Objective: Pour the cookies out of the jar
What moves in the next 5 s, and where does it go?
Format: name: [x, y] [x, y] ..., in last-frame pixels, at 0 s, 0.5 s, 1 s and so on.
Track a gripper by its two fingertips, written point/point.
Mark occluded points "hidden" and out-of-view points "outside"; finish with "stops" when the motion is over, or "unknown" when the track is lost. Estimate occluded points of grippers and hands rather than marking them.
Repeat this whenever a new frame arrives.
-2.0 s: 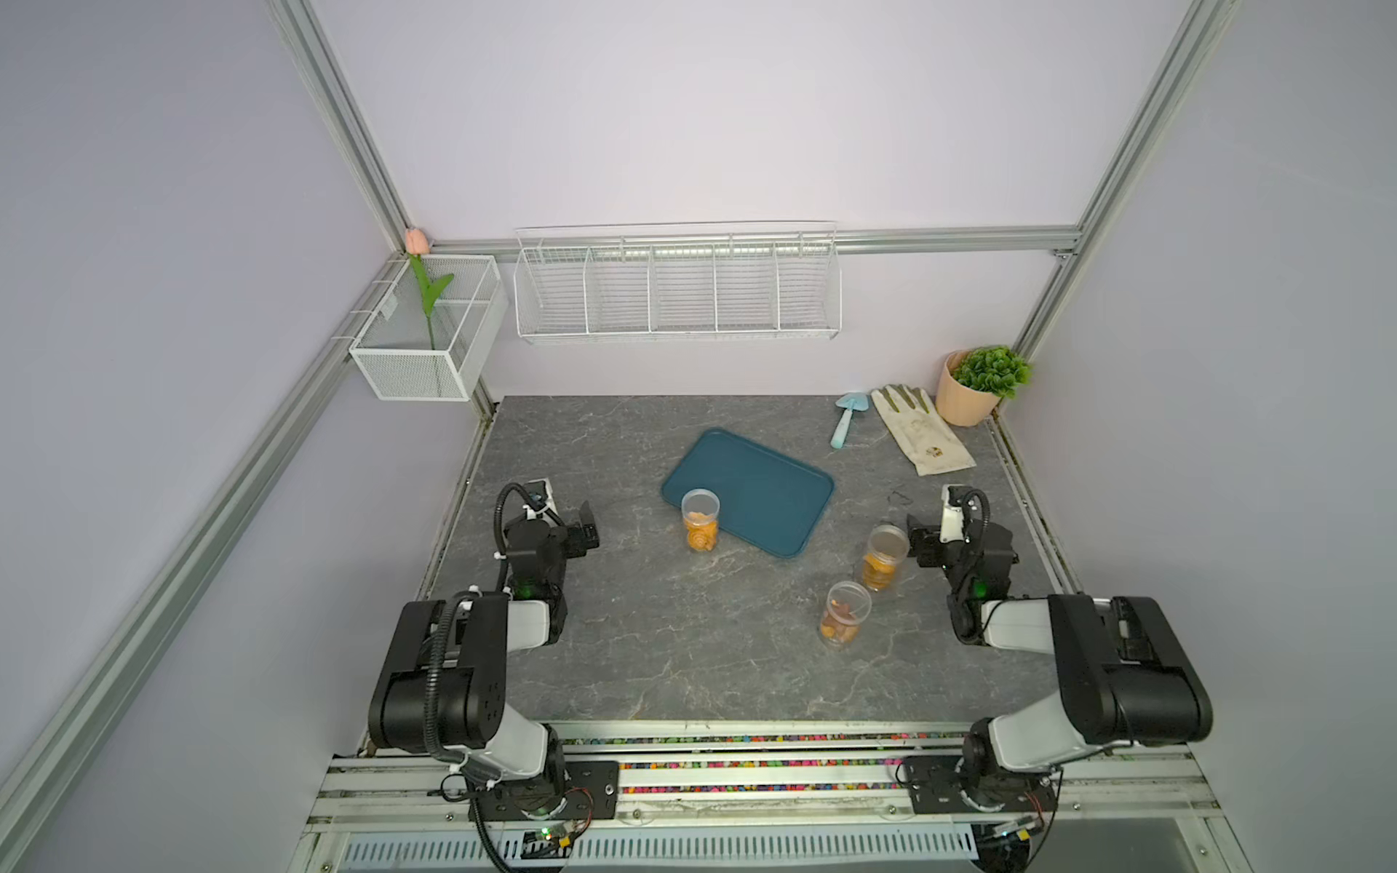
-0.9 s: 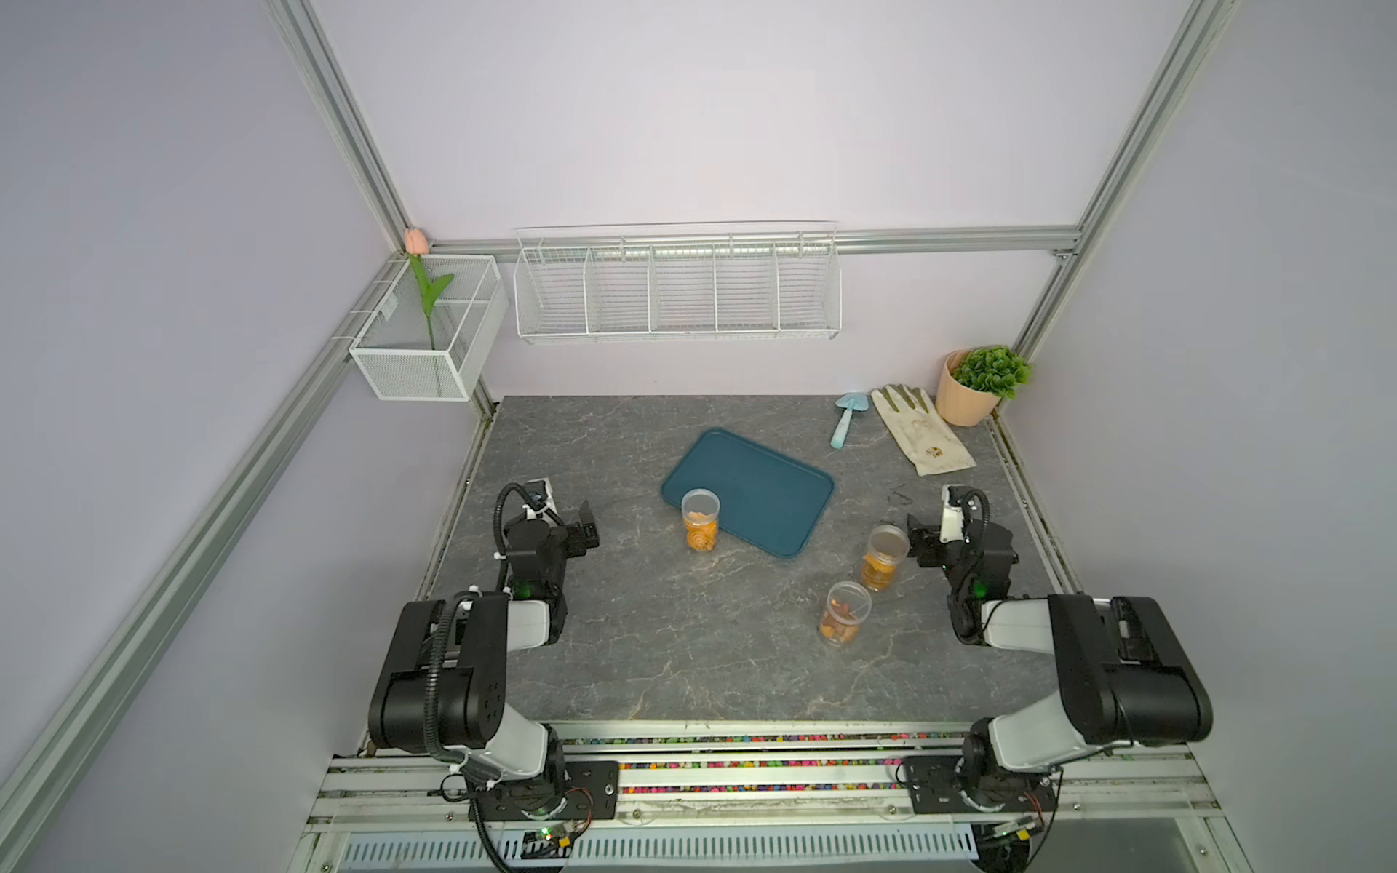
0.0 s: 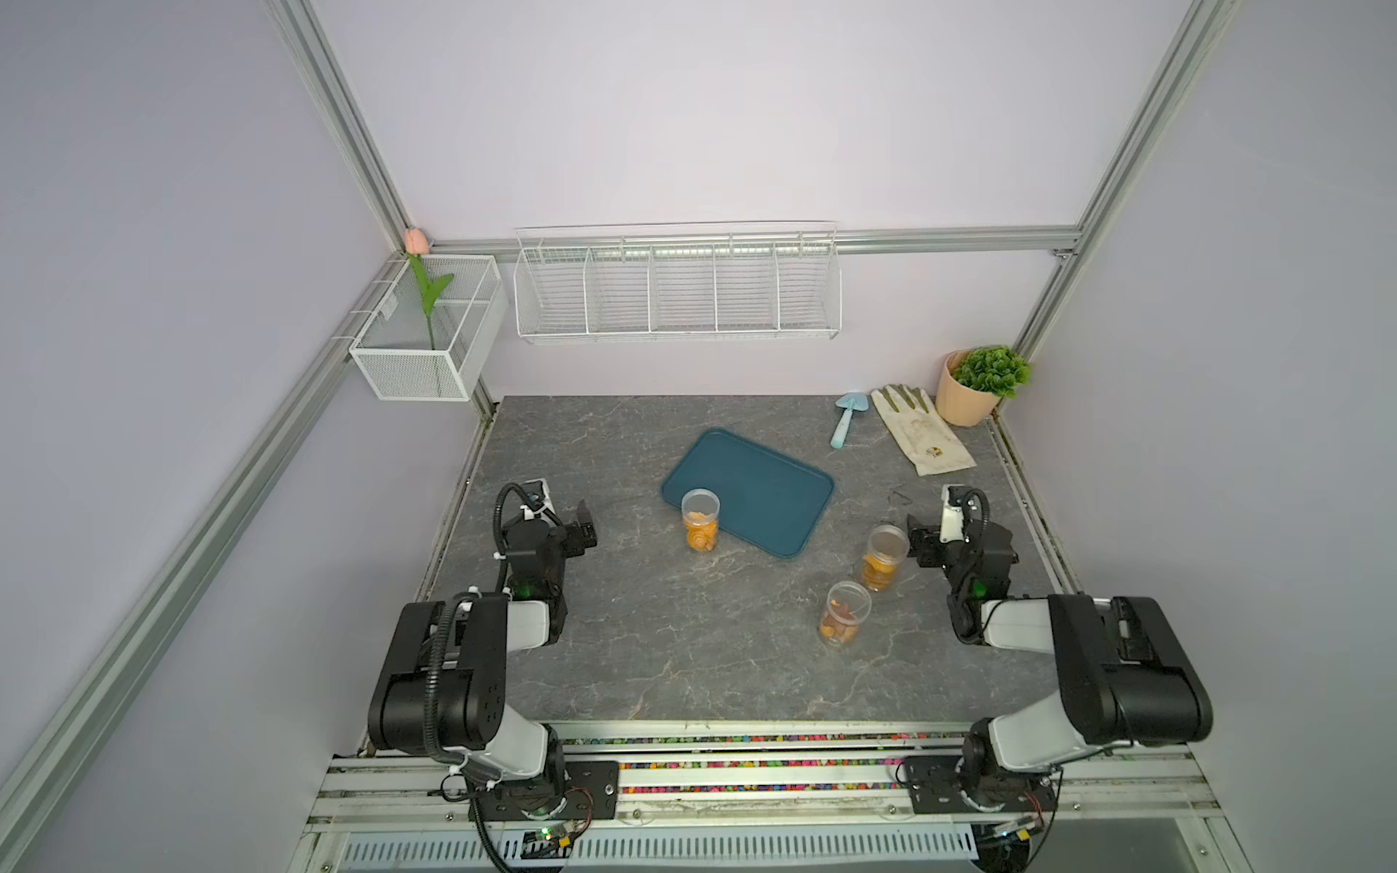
robot's left gripper: [528, 513]/[583, 504] [504, 510]/[561, 491] [495, 522]/[547, 487] [508, 527]/[559, 489] [540, 544]/[590, 506] [556, 553]/[605, 516] [578, 557]/[625, 523] [602, 563]/[648, 532] [628, 587]/[675, 558] [628, 598]/[673, 569] [627, 601]/[671, 571]
robot's right gripper: [908, 517]/[954, 517] [918, 493]/[965, 496] [933, 486]/[982, 497] [929, 496]/[976, 515] [896, 500]/[941, 516] [886, 524]/[933, 538] [871, 542]/[922, 552] [845, 548]/[897, 549] [822, 577]/[872, 565] [819, 592]/[869, 576] [824, 605]/[874, 590]

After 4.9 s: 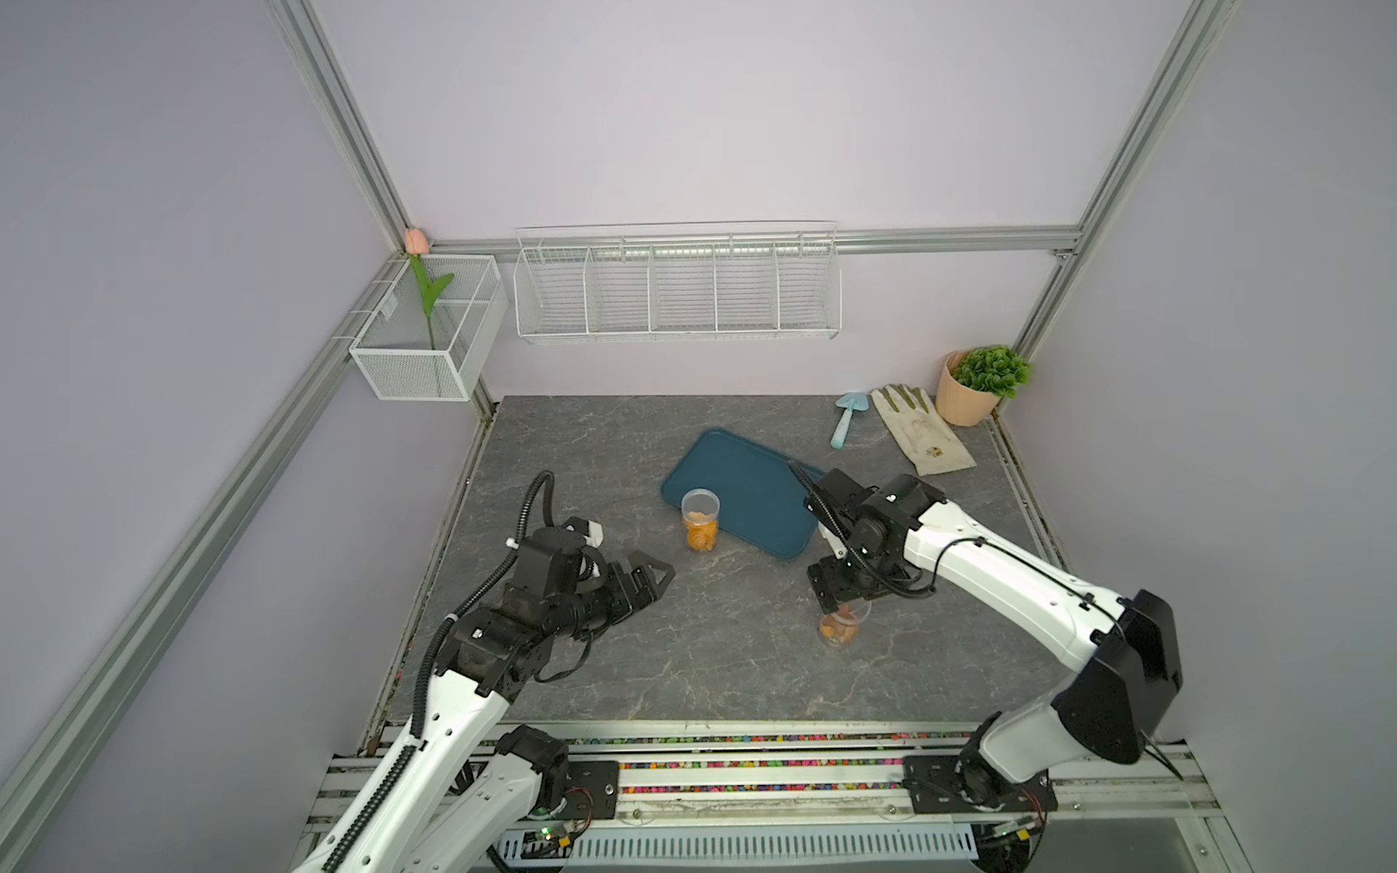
clear plastic cookie jar: [843, 613] [843, 613] [843, 613] [843, 613] [843, 613] [843, 613] [840, 611] [836, 592] [834, 566] [836, 530] [843, 478]
clear round jar lid: [849, 600] [849, 600] [849, 600] hidden hidden hidden hidden hidden hidden hidden [871, 480]
robot's left gripper: [627, 601]/[671, 571] [627, 604]/[671, 573] [628, 603]/[672, 571] [628, 605]/[672, 572] [627, 609]/[669, 576] [626, 609]/[668, 575] [626, 609]/[668, 575] [625, 609]/[667, 574] [626, 605]/[667, 570] [630, 599]/[672, 563] [638, 573]/[678, 536]
robot's right gripper: [824, 604]/[874, 588] [822, 612]/[872, 596] [821, 618]/[869, 602] [821, 624]/[869, 608] [820, 628]/[871, 612] [825, 626]/[866, 614] [829, 625]/[864, 615] [829, 619]/[863, 610] [823, 576]/[857, 571] [833, 535]/[864, 539] [850, 481]/[868, 495]

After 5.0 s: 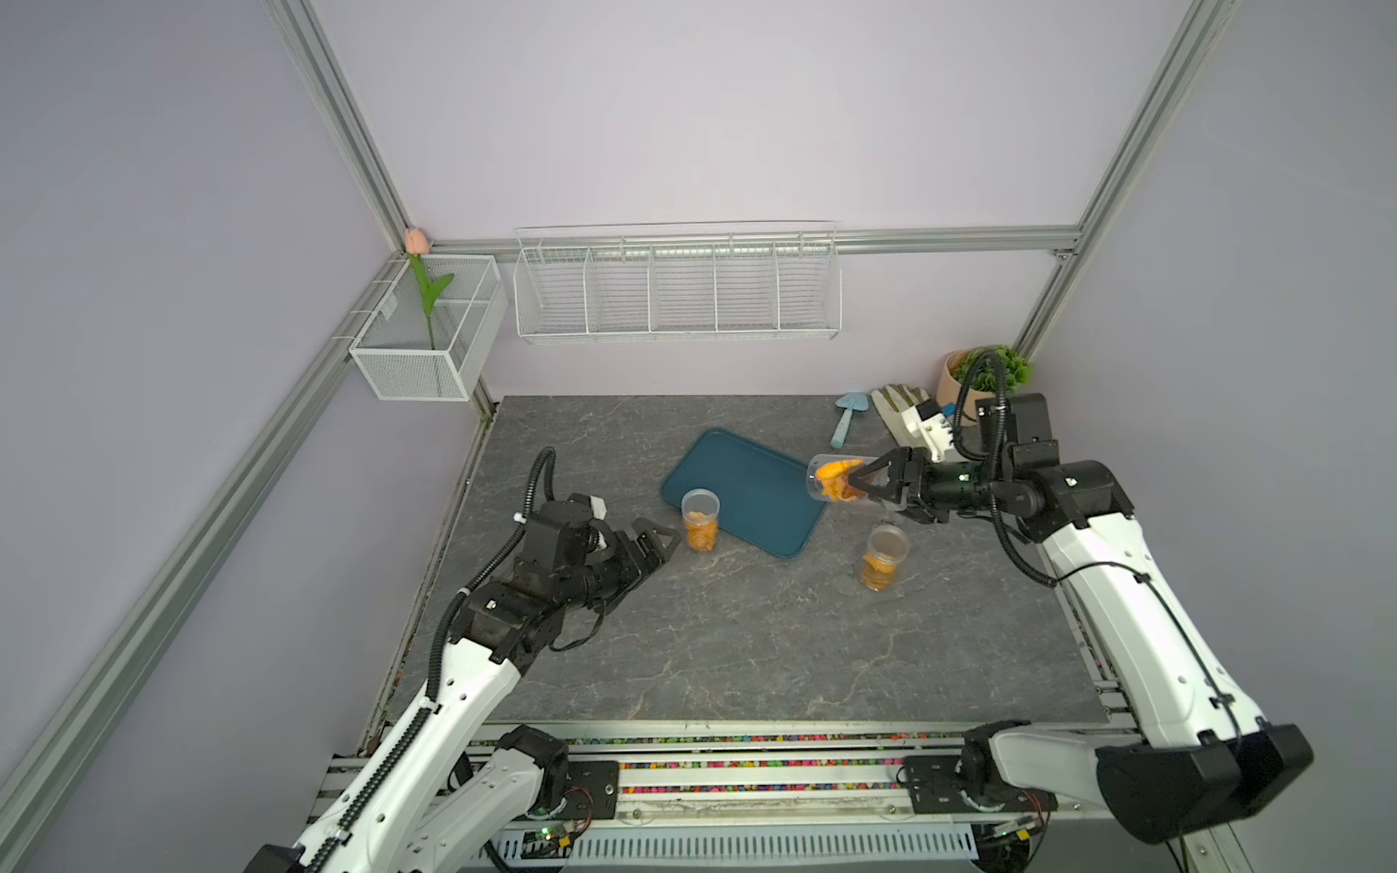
clear plastic cookie jar: [843, 478] [835, 441] [832, 419] [808, 430] [791, 462] [788, 487] stops
clear round jar lid: [871, 480] [868, 447] [869, 429] [850, 436] [838, 464] [840, 487] stops
robot's left gripper: [638, 573]/[678, 536] [672, 526]/[704, 491] [713, 483]/[730, 453] [745, 480]/[746, 441] [763, 496]/[762, 454] [769, 516]/[773, 472] [767, 525]/[773, 486] stops
robot's right gripper: [850, 481]/[868, 495] [844, 440]/[850, 457] [847, 415]/[847, 430] [821, 429]/[818, 442] [795, 472]/[790, 483] [793, 492]/[791, 505] stops

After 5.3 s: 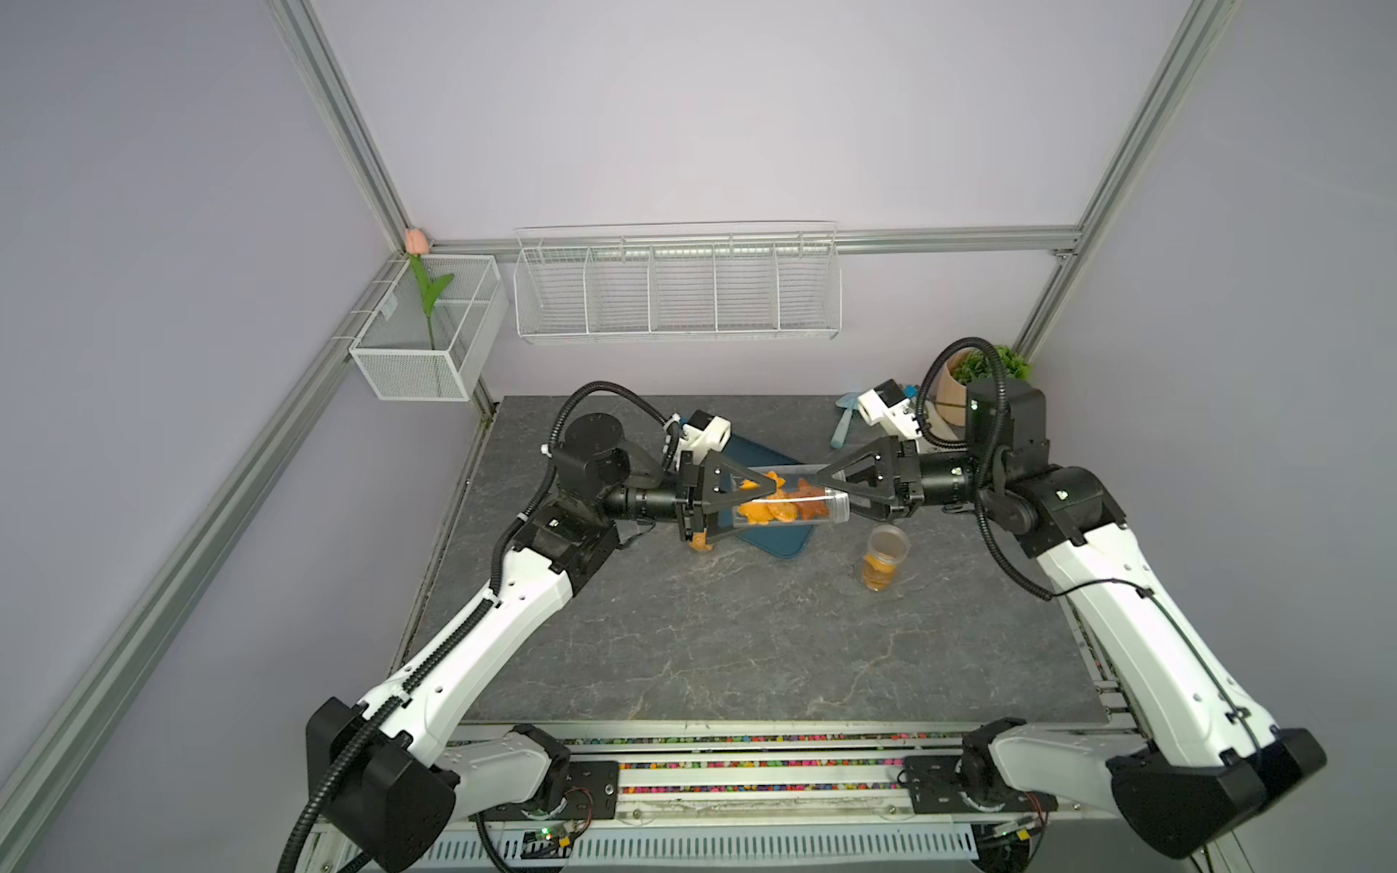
robot's right gripper: [817, 479]/[819, 496] [829, 483]/[827, 506] [833, 492]/[829, 516] [829, 499]/[826, 521] [827, 501]/[825, 519] [825, 503]/[823, 518] [825, 506]/[822, 516] [822, 509]/[820, 508] [818, 529]/[815, 505] [829, 534]/[834, 493] [859, 460]/[866, 477]

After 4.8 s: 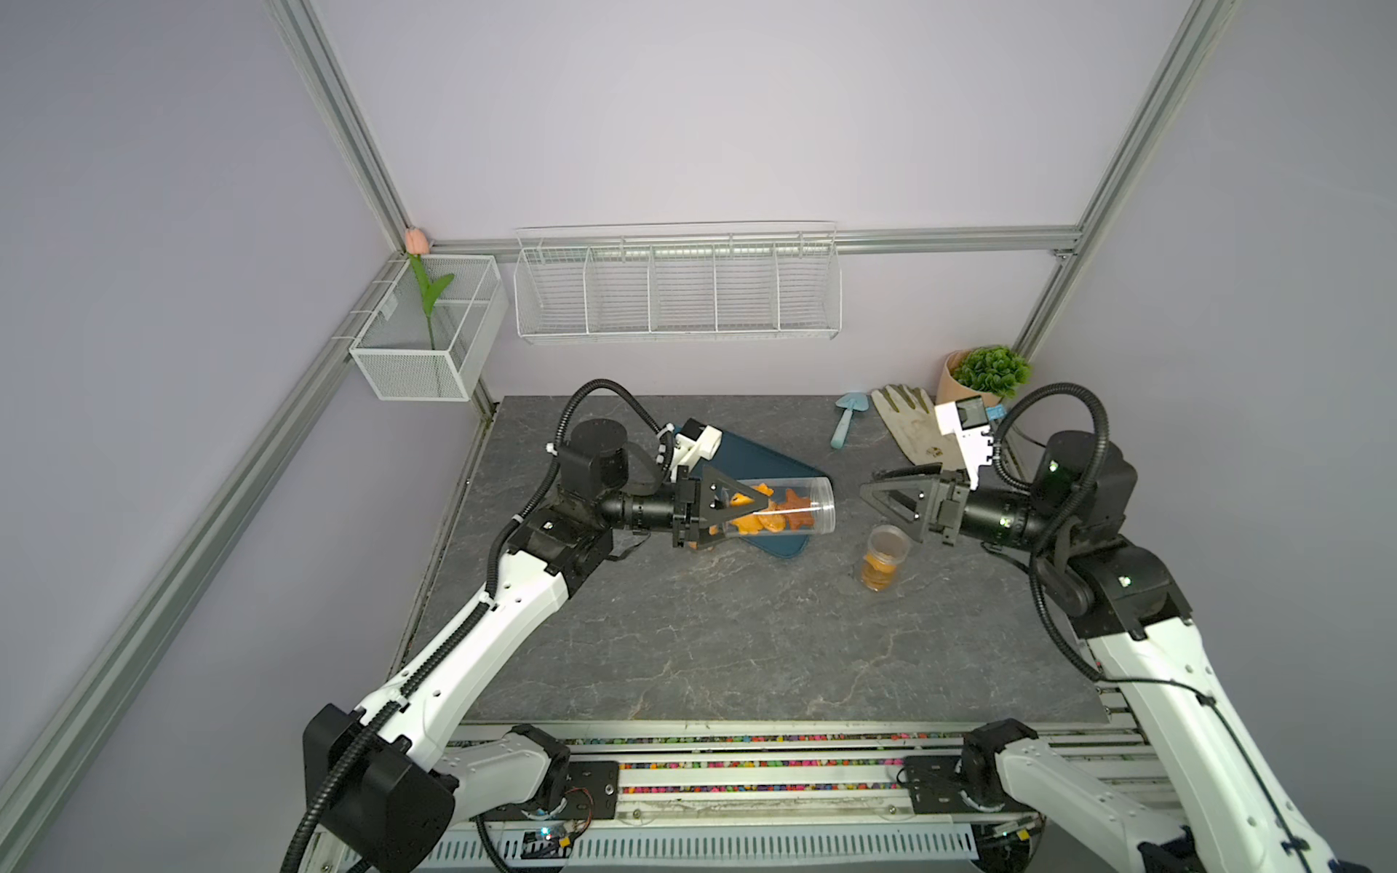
clear plastic cookie jar: [775, 506] [771, 500] [768, 504] [768, 509] [768, 513] [768, 517] [768, 517] [768, 517] [767, 517] [763, 507] [757, 483]
clear round jar lid: [825, 504] [821, 495] [821, 500] [821, 504] [821, 510] [821, 515] [823, 516] [828, 514] [829, 505] [828, 488] [824, 460]
robot's right gripper: [858, 489]/[870, 478] [842, 475]/[842, 510] [818, 474]/[811, 511] [812, 484]/[808, 515] [810, 497]/[809, 526] [813, 509]/[812, 536] [814, 516]/[813, 535] [826, 528]/[824, 523] [824, 524]/[822, 515] [814, 506]/[812, 501] [810, 470]/[810, 467]

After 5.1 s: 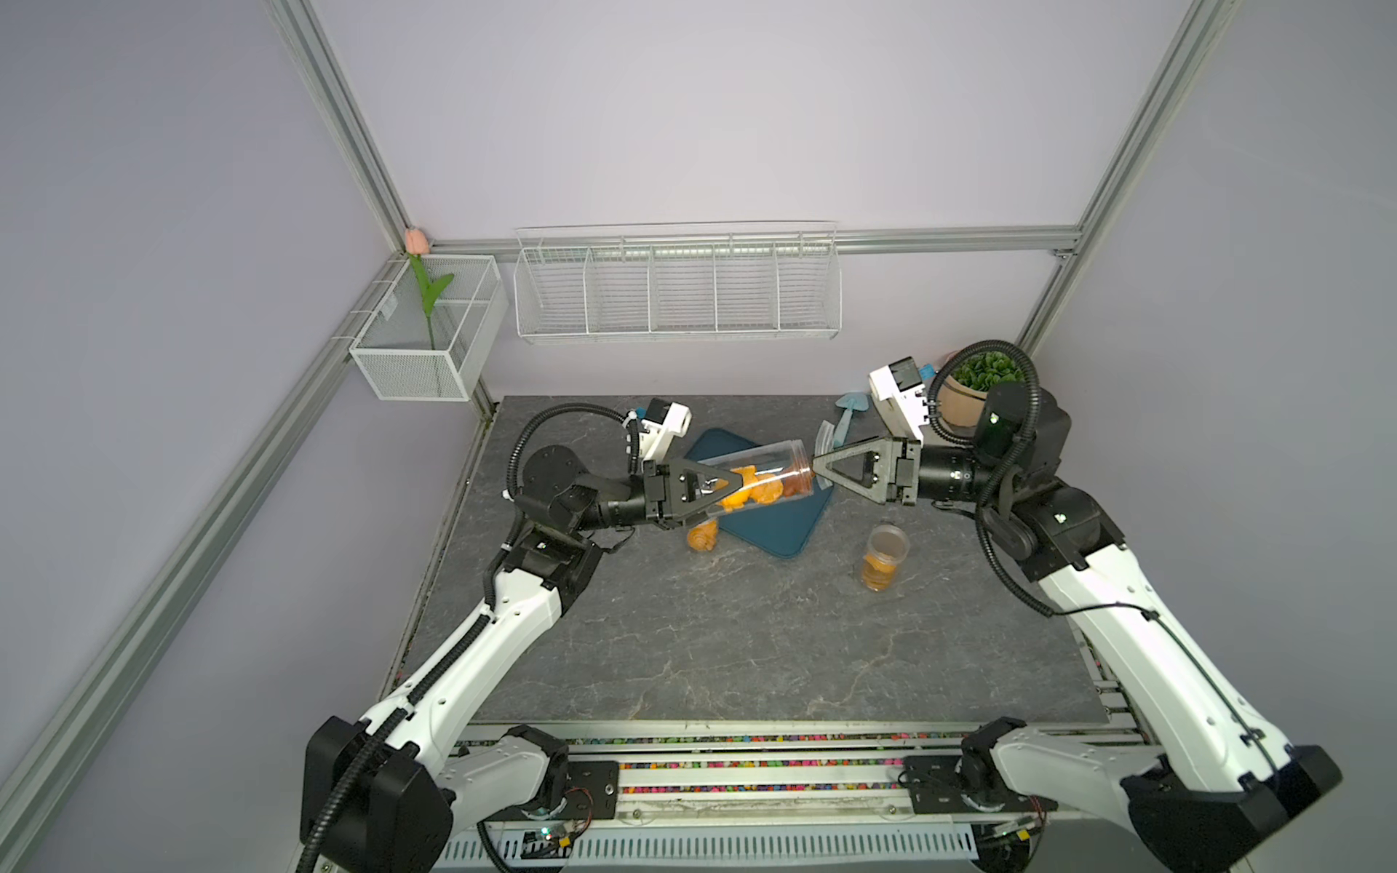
clear plastic cookie jar: [755, 478] [751, 465] [749, 461] [749, 461] [747, 461] [744, 461] [742, 460] [741, 457] [740, 455] [736, 446] [729, 434]
clear round jar lid: [823, 454] [834, 434] [841, 468] [832, 519] hidden hidden hidden hidden hidden hidden hidden
robot's left gripper: [742, 493]/[740, 484] [742, 481]/[736, 472] [739, 478]/[733, 469] [740, 478]/[735, 467] [738, 477]/[733, 466] [736, 480]/[730, 470] [734, 480]/[729, 470] [731, 477]/[727, 466] [730, 473]/[726, 461] [732, 472]/[729, 461] [706, 439]/[697, 424]
robot's right gripper: [811, 464]/[811, 462] [819, 443]/[819, 444] [846, 466]/[853, 470] [803, 580]/[827, 583] [807, 630]/[841, 625] [813, 650]/[861, 639] [809, 646]/[857, 635] [797, 658]/[843, 647] [799, 668]/[845, 657] [806, 668]/[853, 659] [813, 653]/[861, 646]

